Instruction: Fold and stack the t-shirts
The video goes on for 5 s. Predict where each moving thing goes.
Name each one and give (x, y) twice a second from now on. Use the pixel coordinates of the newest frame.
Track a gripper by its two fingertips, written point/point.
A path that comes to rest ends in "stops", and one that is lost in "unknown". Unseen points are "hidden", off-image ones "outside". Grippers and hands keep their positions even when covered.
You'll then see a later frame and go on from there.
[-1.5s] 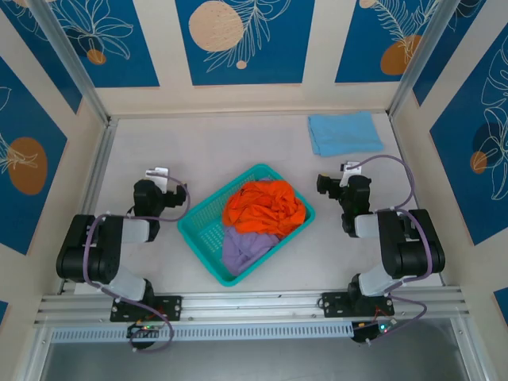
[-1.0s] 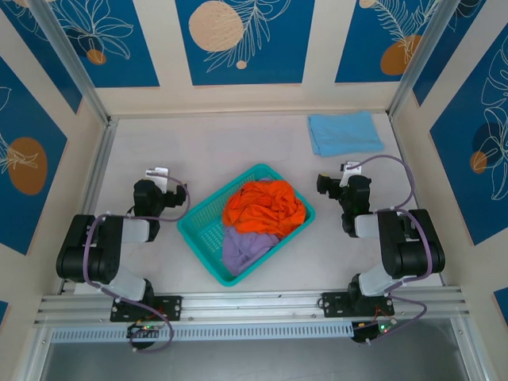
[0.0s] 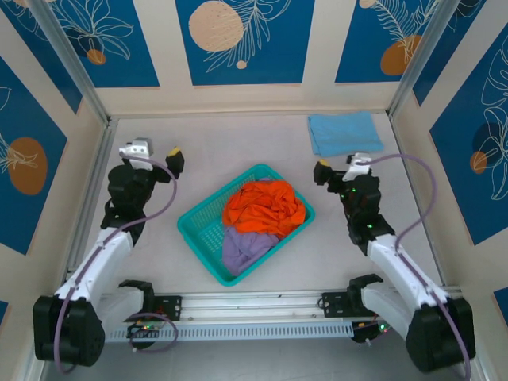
orange t-shirt: (264, 208) (264, 208) (264, 208) (264, 208) (252, 181) (190, 154) (159, 153) (199, 157) (245, 179) (289, 205) (289, 206)
teal plastic basket: (246, 225) (246, 225) (246, 225) (246, 225) (246, 225) (211, 230) (174, 188) (167, 177) (167, 177) (167, 177) (159, 176)
purple t-shirt: (253, 233) (253, 233) (253, 233) (253, 233) (253, 233) (218, 239) (181, 195) (175, 184) (175, 184) (175, 184) (167, 183)
robot's left gripper: (148, 148)/(177, 150) (182, 164)/(205, 157) (242, 201)/(266, 209) (257, 213)/(257, 213) (243, 162)/(244, 162) (176, 112)/(176, 112) (133, 107)/(134, 106) (182, 118)/(182, 117) (261, 135)/(261, 135) (217, 142)/(242, 146) (195, 179)/(203, 183)
robot's right gripper: (323, 161)/(352, 163) (330, 188)/(348, 200) (307, 210)/(326, 217) (312, 211)/(331, 219) (296, 228)/(312, 233) (257, 215)/(258, 215) (209, 161)/(216, 163) (239, 138)/(261, 148) (254, 171)/(265, 171) (293, 187)/(294, 187) (292, 190)/(294, 190)

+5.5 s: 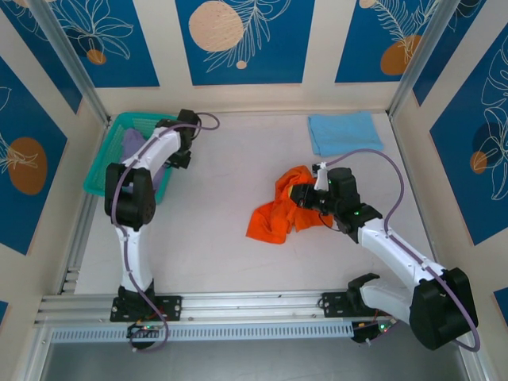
orange t-shirt: (289, 206) (289, 206) (289, 206) (289, 206) (289, 206) (296, 206) (295, 207) (285, 204) (275, 201) (246, 210) (234, 215)
teal plastic basket: (133, 158) (124, 141) (120, 136) (115, 136) stops
purple t-shirt: (142, 162) (130, 144) (127, 140) stops
robot's left gripper: (168, 163)/(171, 164) (156, 142)/(159, 143) (152, 136)/(155, 137) (141, 133)/(153, 138) (158, 113)/(188, 116) (228, 215)/(248, 215) (245, 226)/(259, 228) (255, 223)/(255, 223) (233, 168)/(233, 168) (175, 155)/(175, 155) (159, 171)/(159, 171)
robot's right gripper: (290, 190)/(291, 191) (284, 194)/(285, 194) (282, 193)/(283, 194) (280, 195)/(282, 195) (285, 194)/(286, 195) (321, 195)/(323, 196) (324, 212)/(325, 213) (325, 214)/(326, 215) (321, 207)/(324, 210) (296, 203)/(308, 208) (293, 219)/(307, 224)

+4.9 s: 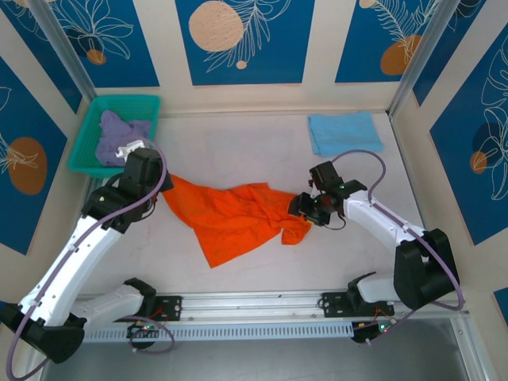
orange t-shirt: (235, 217) (232, 206) (231, 193) (232, 187) (232, 187) (232, 187) (231, 186) (230, 183) (229, 170) (236, 157) (240, 173)
robot's left gripper: (155, 171)/(155, 171) (180, 148)/(180, 148) (162, 121)/(180, 112) (173, 201)/(187, 193) (187, 223)/(198, 217) (191, 221)/(191, 220) (189, 213)/(189, 213) (186, 203)/(186, 203) (154, 120)/(154, 120) (133, 83)/(133, 83) (142, 71)/(142, 71)
robot's right gripper: (292, 212)/(306, 218) (298, 226)/(299, 227) (294, 180)/(305, 186) (291, 228)/(300, 232) (282, 235)/(293, 240) (285, 227)/(292, 230) (285, 223)/(289, 224) (292, 211)/(293, 211) (328, 157)/(329, 157) (360, 122)/(360, 122) (345, 101)/(346, 102)

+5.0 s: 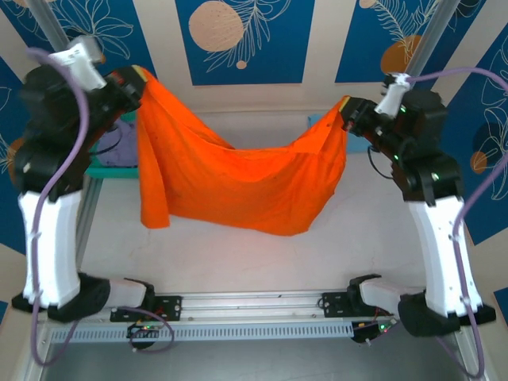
orange t-shirt: (240, 173) (253, 140) (240, 78) (240, 128) (240, 158) (240, 159) (238, 171) (237, 188) stops
robot's left gripper: (140, 71)/(140, 71) (176, 50)/(176, 50) (151, 61)/(151, 61) (138, 213)/(154, 205) (169, 193)/(185, 184) (186, 189)/(198, 184) (178, 211)/(190, 206) (175, 223)/(191, 217) (154, 222)/(171, 212) (138, 237)/(149, 225) (143, 232)/(146, 229)
robot's right gripper: (346, 102)/(347, 102) (325, 61)/(326, 61) (337, 83)/(338, 83) (322, 212)/(337, 219) (293, 190)/(305, 196) (280, 204)/(288, 207) (269, 222)/(277, 226) (291, 244)/(301, 249) (259, 255)/(274, 254) (257, 258)/(268, 255) (266, 253)/(266, 253)

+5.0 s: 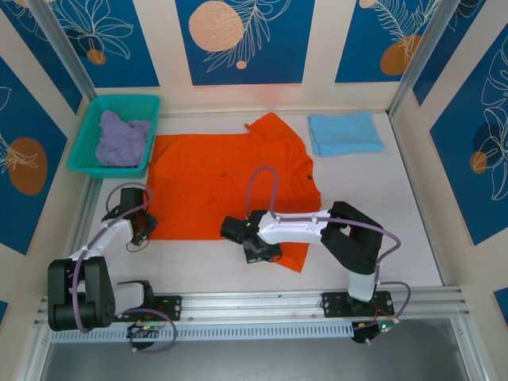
robot's left gripper: (143, 232)/(146, 229) (143, 228)/(144, 226) (134, 235)/(144, 223) (131, 240)/(145, 225) (129, 241)/(141, 228) (134, 238)/(144, 227) (133, 240)/(144, 229) (136, 247)/(148, 236) (141, 249)/(149, 241) (148, 240)/(148, 240) (147, 223)/(147, 223)
robot's right gripper: (266, 253)/(267, 253) (269, 239)/(270, 239) (267, 224)/(268, 224) (262, 250)/(275, 255) (290, 263)/(303, 268) (292, 271)/(299, 274) (302, 268)/(303, 268) (313, 265)/(314, 265) (316, 264)/(317, 264) (321, 264)/(322, 265) (302, 221)/(303, 222)

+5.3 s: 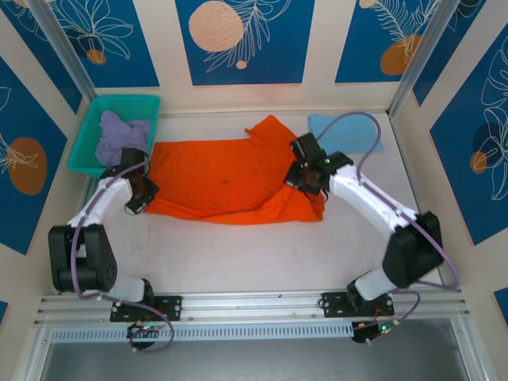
orange t-shirt: (237, 178) (236, 175) (236, 175) (235, 177) (234, 186) (235, 189) (235, 189) (236, 191) (239, 199) (241, 207) (243, 212)
robot's left gripper: (147, 201)/(147, 201) (142, 190)/(152, 181) (165, 197)/(174, 191) (163, 210)/(174, 203) (157, 228)/(169, 220) (146, 236)/(168, 221) (171, 221)/(184, 214) (178, 224)/(190, 218) (182, 246)/(196, 240) (162, 241)/(178, 232) (147, 238)/(161, 228)
robot's right gripper: (296, 182)/(297, 183) (290, 163)/(300, 169) (291, 191)/(297, 195) (296, 203)/(305, 210) (310, 223)/(319, 232) (313, 229)/(323, 237) (295, 217)/(297, 218) (307, 227)/(307, 228) (324, 254)/(324, 254) (335, 252)/(336, 254) (332, 244)/(333, 246)

